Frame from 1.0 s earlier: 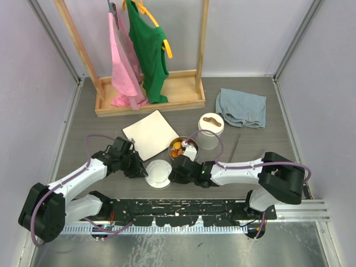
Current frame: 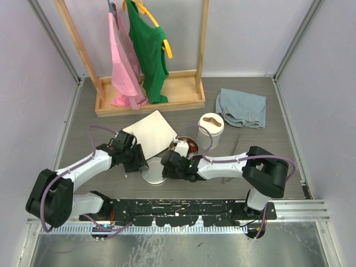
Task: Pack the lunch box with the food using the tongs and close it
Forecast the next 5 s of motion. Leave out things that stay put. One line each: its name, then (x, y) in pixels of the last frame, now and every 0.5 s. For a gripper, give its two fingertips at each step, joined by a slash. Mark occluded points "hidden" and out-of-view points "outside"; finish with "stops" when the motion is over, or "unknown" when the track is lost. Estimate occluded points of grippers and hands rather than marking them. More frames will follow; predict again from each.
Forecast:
round metal lid: (155, 171) (156, 171) (157, 169) (161, 164) (171, 154) (183, 147) (187, 147) (190, 149) (191, 151) (186, 151) (180, 164)
round metal lunch box with food: (184, 149) (186, 147) (186, 147) (186, 147) (184, 148) (184, 149) (187, 150) (190, 152) (191, 153) (186, 153) (180, 166)
robot's left gripper: (139, 169)/(147, 166) (142, 168)/(147, 166) (143, 168)/(146, 166) (148, 156)/(151, 154) (159, 143)/(162, 142) (174, 137)/(177, 136) (175, 140)/(180, 138) (178, 142)/(183, 141) (180, 144)/(185, 142) (178, 143)/(183, 141) (169, 153)/(175, 153)
robot's right gripper: (164, 172)/(173, 173) (164, 170)/(171, 171) (167, 170)/(173, 171) (171, 167)/(177, 168) (179, 159)/(185, 160) (192, 149)/(200, 152) (192, 148)/(201, 151) (195, 148)/(206, 153) (202, 146)/(215, 153) (197, 152)/(203, 156) (181, 173)/(189, 175)

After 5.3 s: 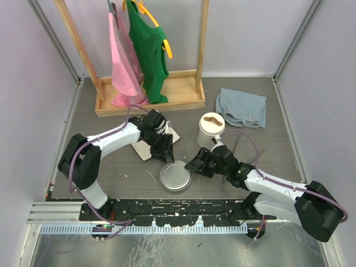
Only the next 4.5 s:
robot's left gripper: (167, 161)/(173, 161) (165, 161)/(175, 159) (159, 172)/(169, 169) (162, 172)/(170, 170) (163, 172)/(171, 171) (166, 169)/(170, 168) (165, 159)/(173, 157) (164, 166)/(171, 164) (163, 166)/(169, 164) (128, 138)/(145, 132)
robot's right gripper: (186, 167)/(194, 171) (185, 174)/(195, 177) (184, 183)/(194, 187) (184, 182)/(191, 186) (186, 182)/(192, 186) (184, 183)/(191, 186) (188, 169)/(195, 172) (187, 168)/(194, 170) (188, 169)/(198, 172) (217, 119)/(239, 122)

